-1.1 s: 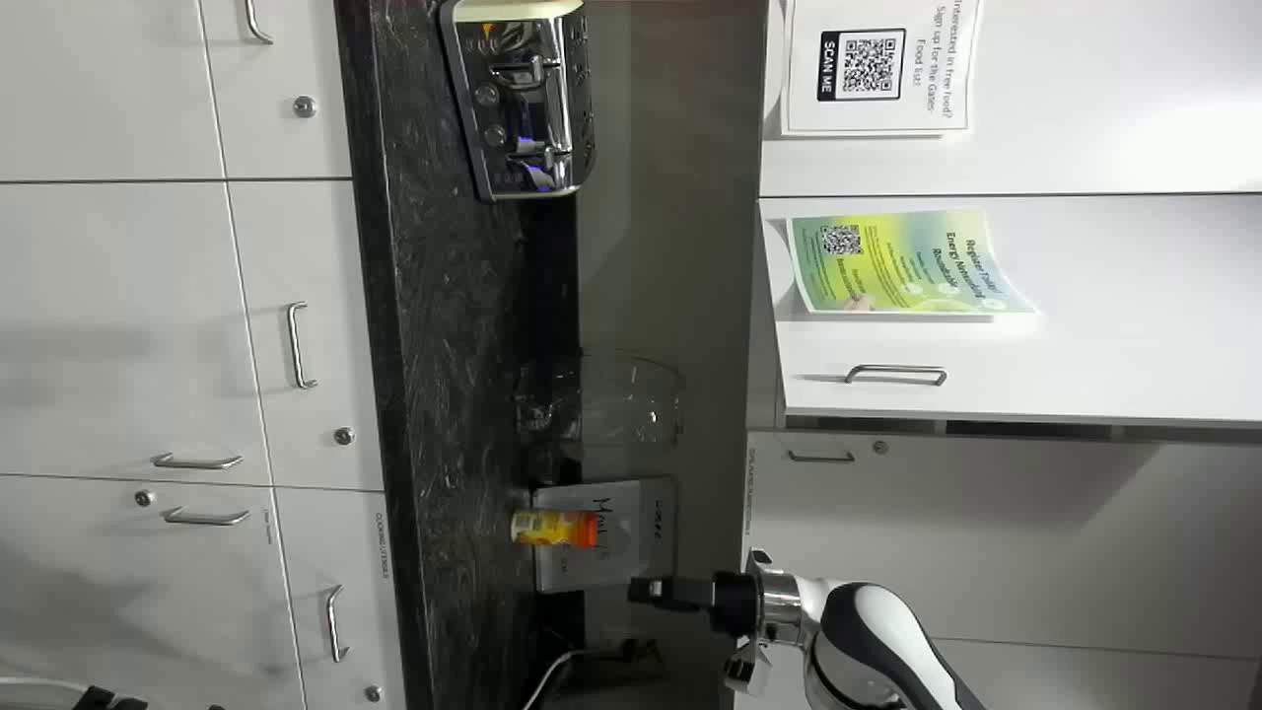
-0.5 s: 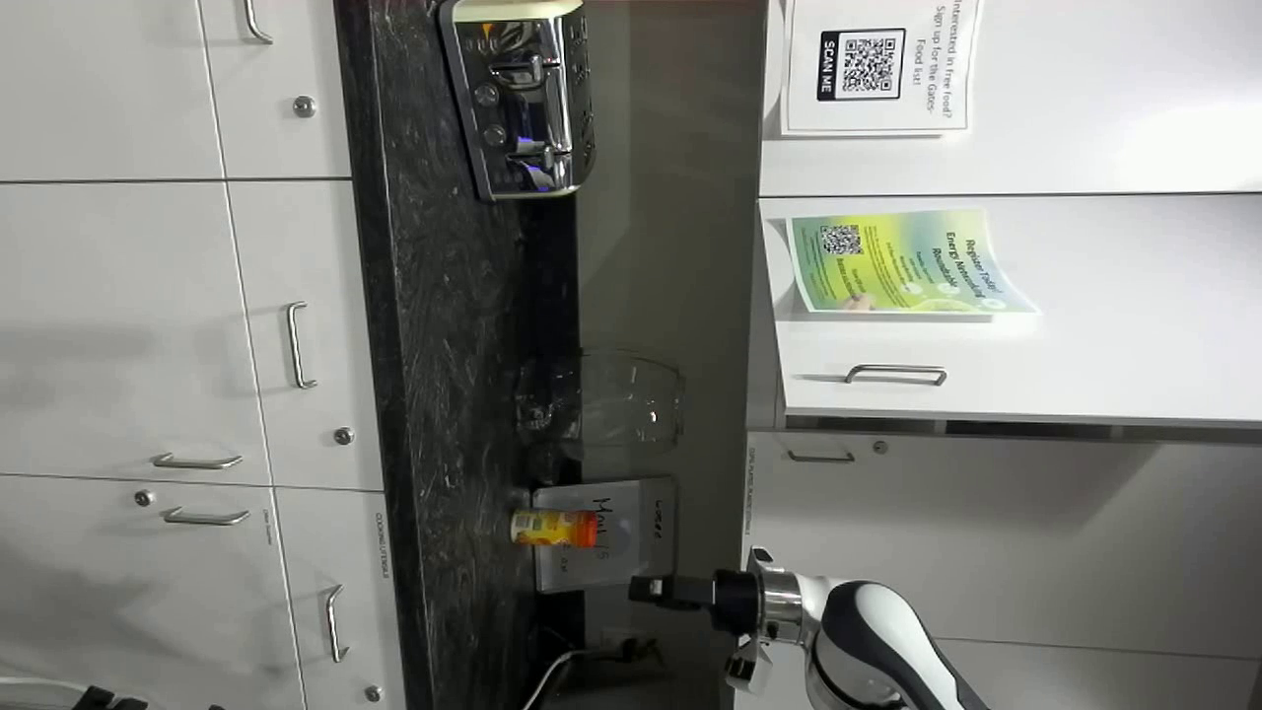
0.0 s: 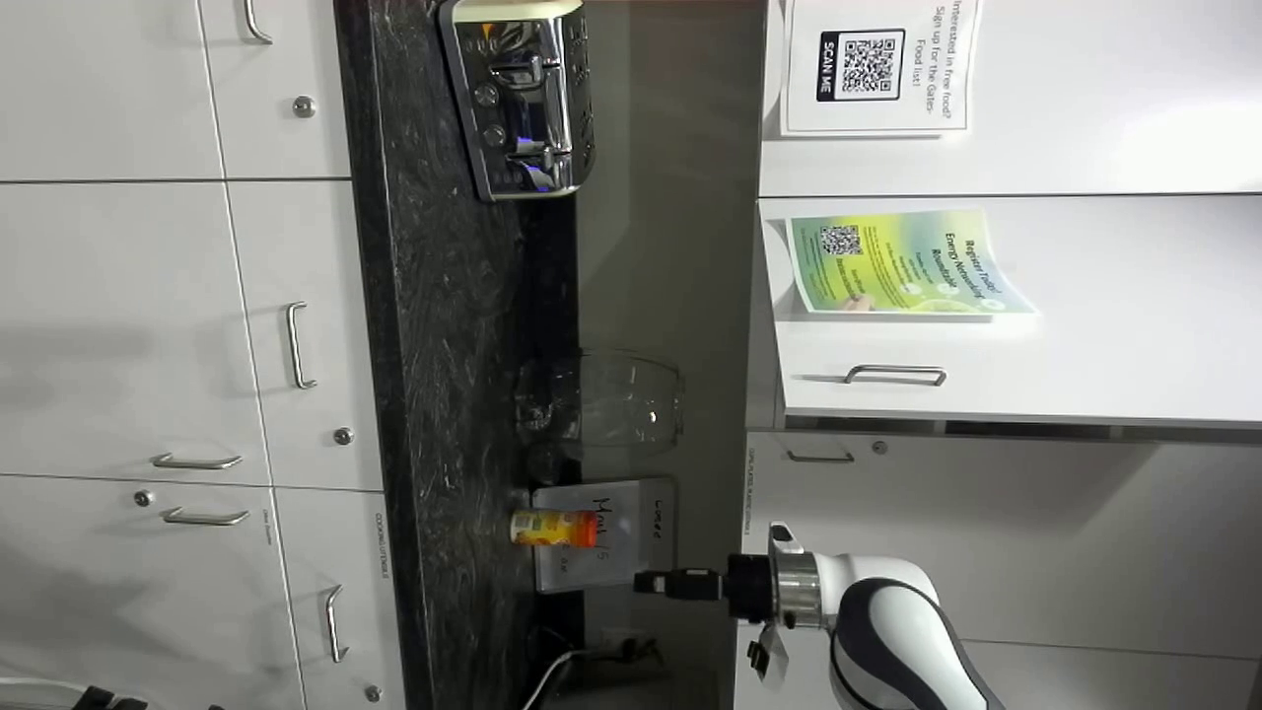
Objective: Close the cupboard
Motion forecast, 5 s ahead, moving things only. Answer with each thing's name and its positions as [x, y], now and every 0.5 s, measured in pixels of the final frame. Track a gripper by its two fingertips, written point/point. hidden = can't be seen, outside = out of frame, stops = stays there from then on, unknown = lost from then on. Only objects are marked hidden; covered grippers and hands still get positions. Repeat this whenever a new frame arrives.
gripper: [643, 579]/[634, 582] [682, 582]/[653, 599] [738, 547]/[691, 575] [794, 483]/[737, 518] [871, 439]/[800, 471] [974, 435]/[888, 445] [998, 435]/[911, 439] [1019, 431]/[928, 435] [1036, 398]/[969, 402] [980, 367]/[969, 368] [956, 374]/[956, 374]

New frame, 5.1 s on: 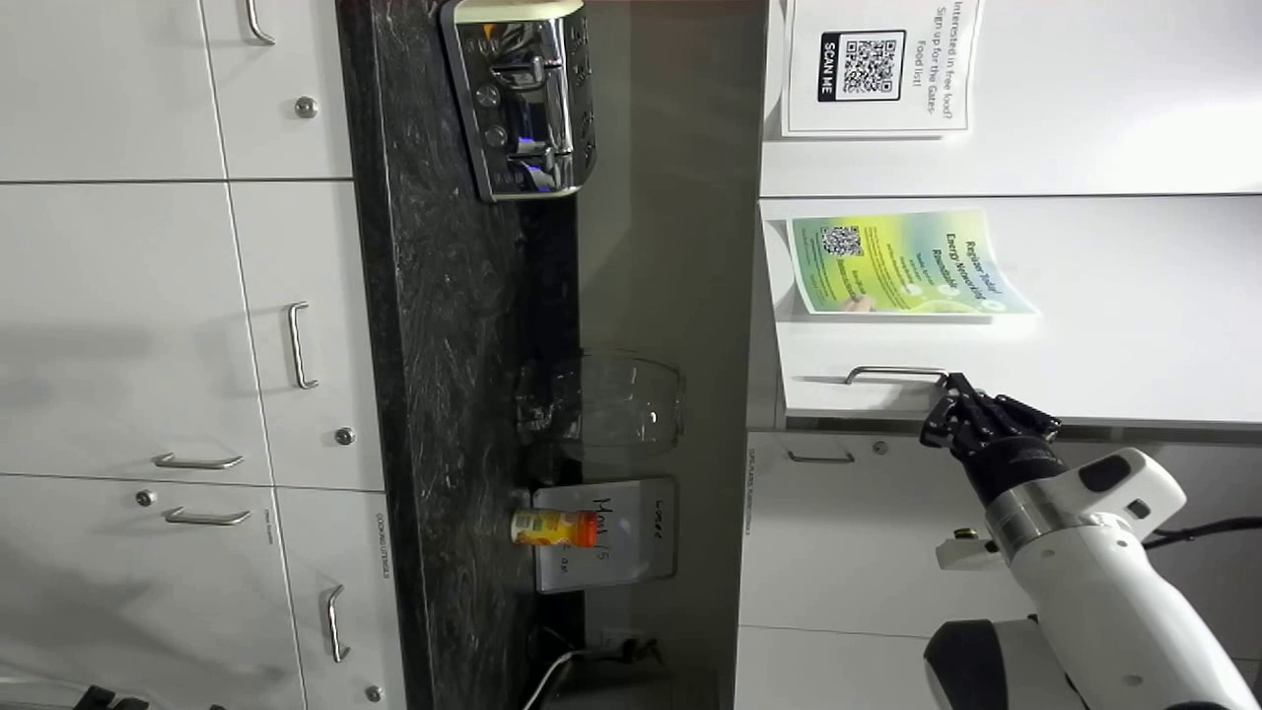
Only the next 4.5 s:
gripper: [954, 377]/[953, 377] [941, 394]/[940, 394] [936, 398]/[935, 398] [929, 420]/[928, 420] [912, 408]/[911, 408] [890, 408]/[890, 408] [883, 412]/[882, 412] [893, 431]/[892, 431] [923, 447]/[923, 447] [932, 460]/[917, 453]

